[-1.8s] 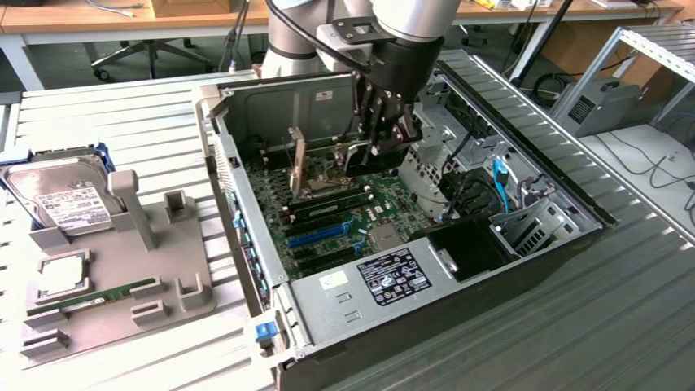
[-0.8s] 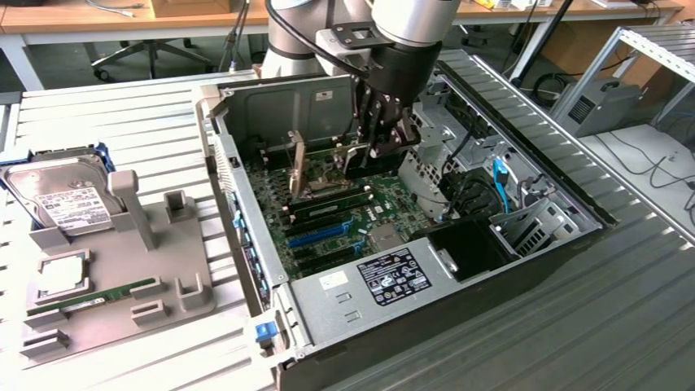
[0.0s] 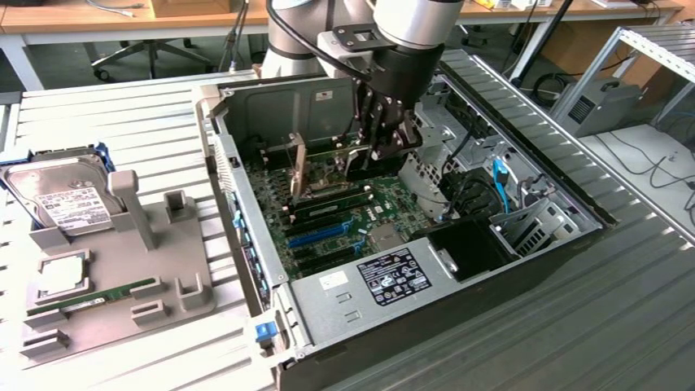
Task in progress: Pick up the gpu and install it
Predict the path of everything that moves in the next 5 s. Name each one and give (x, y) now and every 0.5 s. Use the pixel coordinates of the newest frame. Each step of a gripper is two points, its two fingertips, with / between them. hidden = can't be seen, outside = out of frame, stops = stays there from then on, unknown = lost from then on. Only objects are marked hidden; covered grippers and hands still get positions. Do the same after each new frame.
graphics card with metal bracket: (349, 167) (349, 168) (350, 168) (349, 169) (349, 172) (348, 175) (347, 178) stops
black two-finger gripper: (376, 159)/(372, 152) (377, 160)/(373, 154) (377, 161)/(374, 154) (376, 162)/(373, 155) (375, 164)/(372, 157) (374, 166)/(370, 160) (373, 170)/(369, 163) (371, 173)/(368, 166) stops

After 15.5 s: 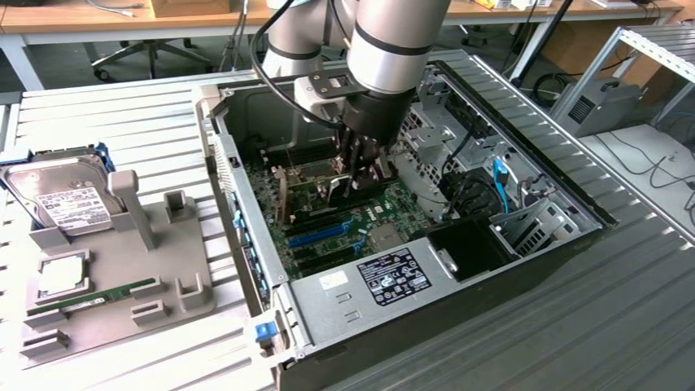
black two-finger gripper: (355, 188)/(352, 181) (355, 188)/(352, 182) (355, 189)/(352, 182) (353, 191)/(350, 184) (352, 192)/(349, 186) (353, 194)/(350, 187) (354, 195)/(351, 189) (354, 198)/(351, 191) (351, 198)/(348, 192) stops

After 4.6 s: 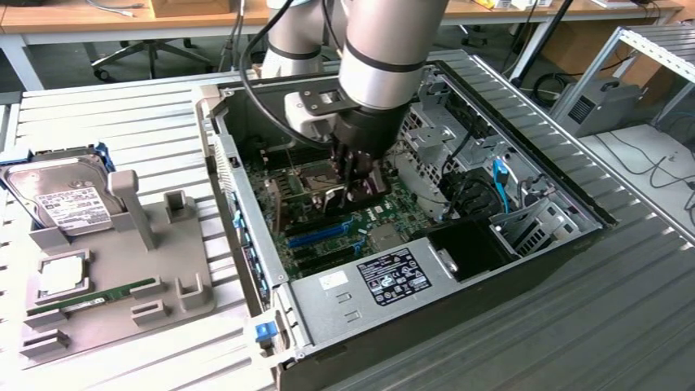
graphics card with metal bracket: (325, 203) (322, 204) (321, 205) (320, 206) (320, 208) (320, 210) (318, 212) stops
black two-finger gripper: (349, 199)/(345, 192) (345, 200)/(342, 194) (344, 202)/(341, 195) (343, 203)/(340, 197) (342, 206)/(339, 199) (341, 208)/(338, 202) (340, 210)/(336, 203) (339, 211)/(336, 204) stops

